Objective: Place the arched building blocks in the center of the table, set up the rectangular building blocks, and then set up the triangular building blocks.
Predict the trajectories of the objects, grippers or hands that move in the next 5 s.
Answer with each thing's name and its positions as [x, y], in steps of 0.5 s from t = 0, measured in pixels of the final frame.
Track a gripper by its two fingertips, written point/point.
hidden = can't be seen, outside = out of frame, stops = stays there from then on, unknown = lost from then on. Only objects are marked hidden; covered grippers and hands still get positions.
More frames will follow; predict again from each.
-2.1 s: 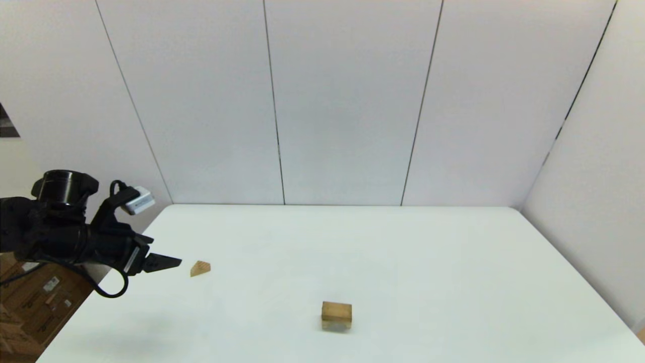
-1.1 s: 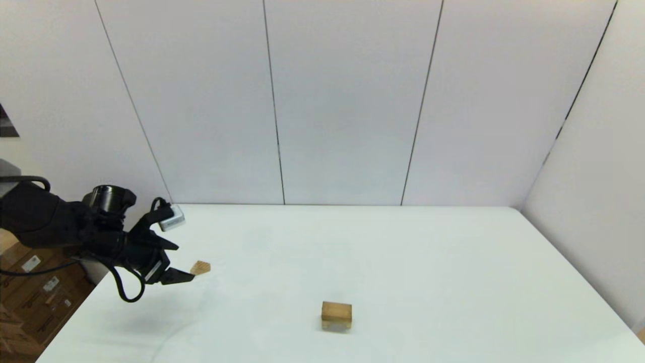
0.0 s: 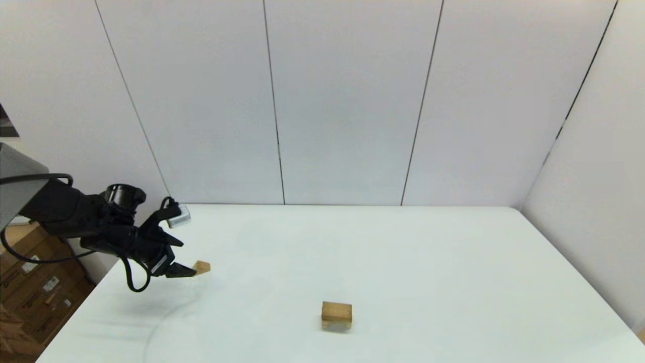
triangular wooden block: [201, 268] [201, 268] [201, 268] [201, 268] [201, 268] [201, 268] [201, 266] [202, 264] [253, 241] [305, 245] [331, 266]
robot's left gripper: [181, 247]/[195, 273] [184, 251]/[198, 276] [187, 252]/[200, 276] [189, 254]/[202, 278] [193, 254]/[205, 278] [195, 255]/[207, 278] [200, 263]/[203, 270] [203, 260]/[205, 265] [258, 233]/[260, 239] [308, 236]/[310, 243] [334, 263]/[336, 271]

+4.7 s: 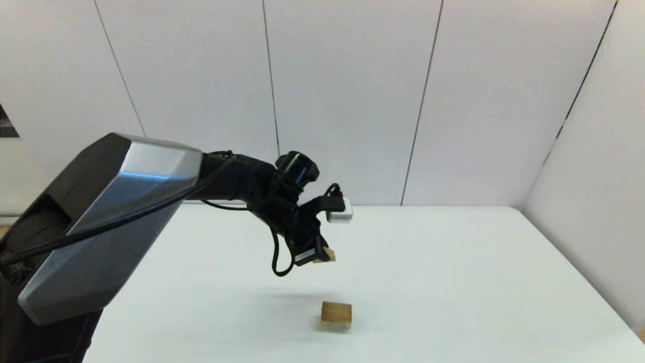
triangular wooden block: [324, 255] [337, 275] [337, 293] [335, 301] [336, 304] stops
robot's left gripper: [327, 250]/[328, 257] [340, 268]/[341, 277] [338, 291]/[339, 300] [334, 293]/[335, 302] [336, 296]/[337, 305] [336, 298]/[337, 308] [337, 299]/[338, 308] [340, 301]/[341, 310] [339, 292]/[343, 319] [335, 261]/[344, 299] [291, 193]/[308, 239]

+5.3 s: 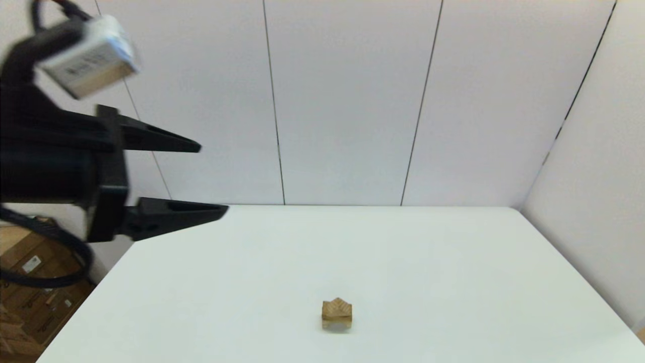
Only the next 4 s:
robot's left gripper: [196, 148]/[224, 204] outside outside outside outside outside stops

